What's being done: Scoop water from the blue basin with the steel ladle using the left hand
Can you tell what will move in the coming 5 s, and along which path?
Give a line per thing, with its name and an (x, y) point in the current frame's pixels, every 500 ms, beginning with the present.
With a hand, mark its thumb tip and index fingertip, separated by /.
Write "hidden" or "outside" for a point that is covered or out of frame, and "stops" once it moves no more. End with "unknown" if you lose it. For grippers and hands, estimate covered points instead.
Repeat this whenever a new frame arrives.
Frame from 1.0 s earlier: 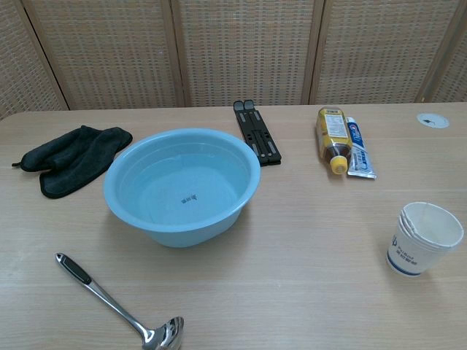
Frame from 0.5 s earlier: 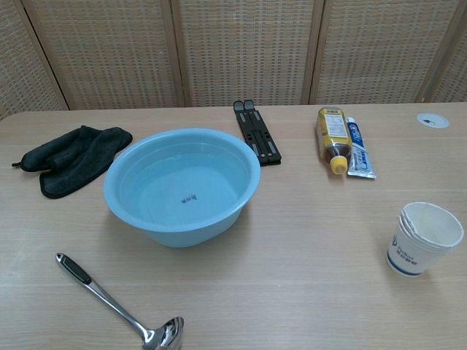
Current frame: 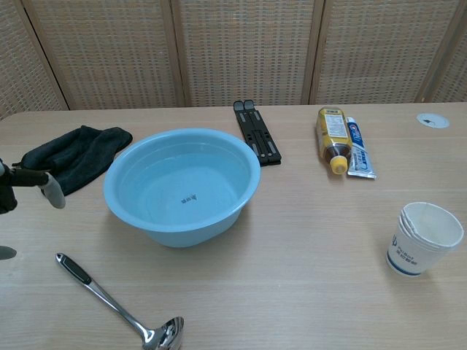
steel ladle with black handle: (125, 312) (125, 312) (125, 312) (125, 312) (123, 319) (115, 308) (124, 254) (144, 195) (171, 163) (176, 173) (180, 180)
left robot hand: (15, 253)/(61, 206) (66, 271)/(89, 251) (80, 277)/(97, 265) (85, 287)/(101, 276) (91, 285)/(101, 279) (80, 262)/(91, 257) (83, 207)/(95, 201) (100, 154)/(109, 149) (126, 132)/(132, 129) (136, 143)/(142, 139) (142, 150)/(146, 147)

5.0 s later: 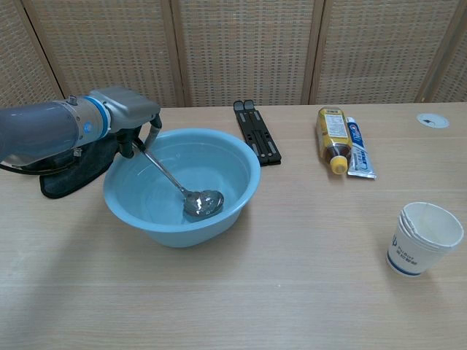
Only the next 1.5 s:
steel ladle with black handle: (180, 180) (182, 174) (173, 151) (175, 118)
left robot hand: (142, 150)/(146, 147) (142, 143)/(147, 139) (132, 114)/(138, 112) (131, 79)/(137, 76)

